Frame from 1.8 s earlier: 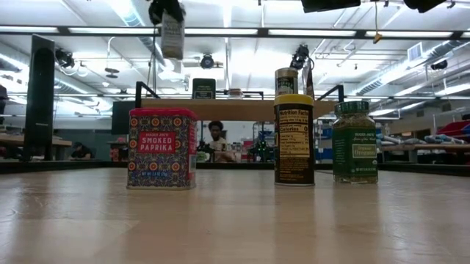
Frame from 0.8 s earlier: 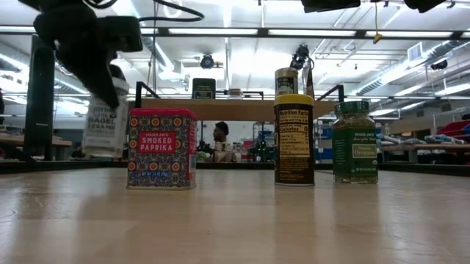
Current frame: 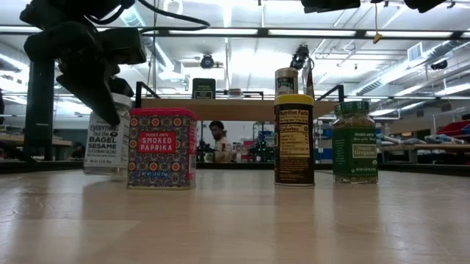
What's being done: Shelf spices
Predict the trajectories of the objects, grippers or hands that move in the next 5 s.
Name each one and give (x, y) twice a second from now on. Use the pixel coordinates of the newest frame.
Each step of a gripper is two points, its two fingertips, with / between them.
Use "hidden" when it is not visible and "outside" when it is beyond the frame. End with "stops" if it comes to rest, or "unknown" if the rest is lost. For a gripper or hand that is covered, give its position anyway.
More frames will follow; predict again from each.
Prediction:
dark green black pepper tin: (204, 92) (204, 92) (204, 92) (204, 92) (204, 92) (207, 85) (213, 69) (215, 64) (214, 80) (208, 125) (211, 149)
robot's left gripper: (126, 131)/(116, 124) (131, 118)/(122, 108) (177, 43)/(179, 39) (189, 58)/(193, 58) (197, 85)/(202, 84) (203, 97)/(205, 97) (213, 70)/(213, 69) (215, 59)/(215, 54) (215, 84)/(214, 79) (206, 129)/(204, 127) (209, 152)/(208, 152)
robot's right gripper: (306, 9)/(317, 9) (306, 9)/(317, 9) (306, 9)/(317, 9) (305, 7)/(316, 6) outside stops

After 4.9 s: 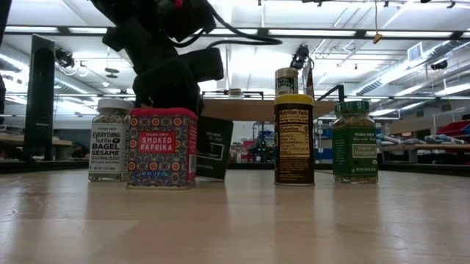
small clear glass jar: (235, 96) (235, 96) (235, 96) (235, 96) (235, 96) (235, 96) (232, 96) (236, 95) (235, 115) (234, 135) (233, 155)
robot's left gripper: (208, 152)/(207, 151) (217, 142)/(218, 142) (240, 91)/(242, 88) (236, 65)/(240, 70) (233, 80)/(241, 78) (235, 88)/(247, 82) (238, 97)/(249, 93) (238, 76)/(249, 69) (236, 99)/(251, 93) (245, 106)/(260, 99) (251, 81)/(264, 73)

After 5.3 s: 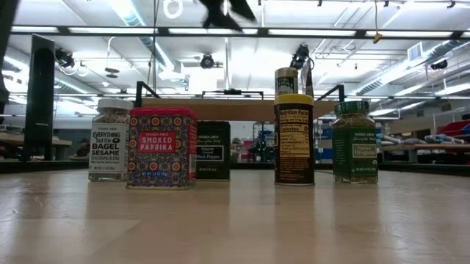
robot's left gripper: (242, 32)/(254, 21) (175, 14)/(178, 1) (189, 81)/(179, 77) (190, 129)/(177, 129) (190, 144)/(176, 149) (213, 63)/(207, 63) outside (153, 16)/(157, 6) (159, 27)/(160, 18) (160, 31)/(161, 21) (157, 45)/(157, 36)
robot's right gripper: outside outside outside outside outside outside outside (306, 24)/(316, 23) outside (262, 8)/(269, 12) (306, 32)/(315, 33)

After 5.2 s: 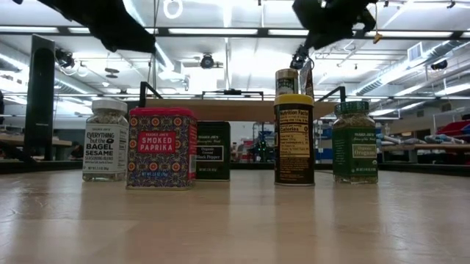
robot's left gripper: (156, 51)/(155, 42) (156, 53)/(154, 44) (156, 53)/(155, 44) (156, 53)/(155, 44) (154, 55)/(153, 47) (153, 57)/(151, 50) (154, 56)/(152, 48) (157, 50)/(156, 40) (161, 43)/(161, 31) (173, 11)/outside outside
robot's right gripper: (305, 49)/(314, 49) (308, 62)/(319, 61) (303, 70)/(309, 70) (302, 68)/(302, 68) (309, 15)/(309, 15) (351, 30)/(351, 30) (354, 10)/(354, 10) outside outside outside (349, 17)/(351, 18)

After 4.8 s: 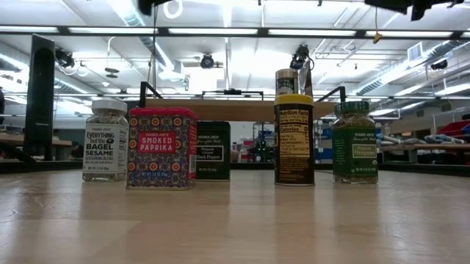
brown spice pouch: (306, 82) (306, 82) (307, 82) (308, 81) (310, 80) (320, 64) (343, 25) (366, 55) (361, 103) (357, 138) (353, 143)
robot's right gripper: (364, 0)/(364, 1) (328, 41)/(336, 43) (308, 60)/(317, 61) (303, 68)/(311, 70) (308, 68)/(308, 68) (325, 31)/(325, 31) outside (376, 22)/(376, 22) (372, 72)/(372, 72) (365, 105)/(365, 105) (363, 111)/(363, 111)

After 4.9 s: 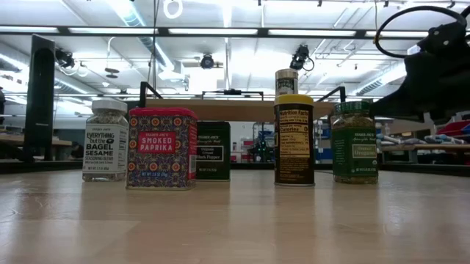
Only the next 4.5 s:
robot's right gripper: (363, 111)/(363, 111) (361, 109)/(362, 110) (358, 99)/(361, 102) (335, 51)/(343, 56) (307, 33)/(327, 32) (294, 14)/(315, 12) outside outside outside outside

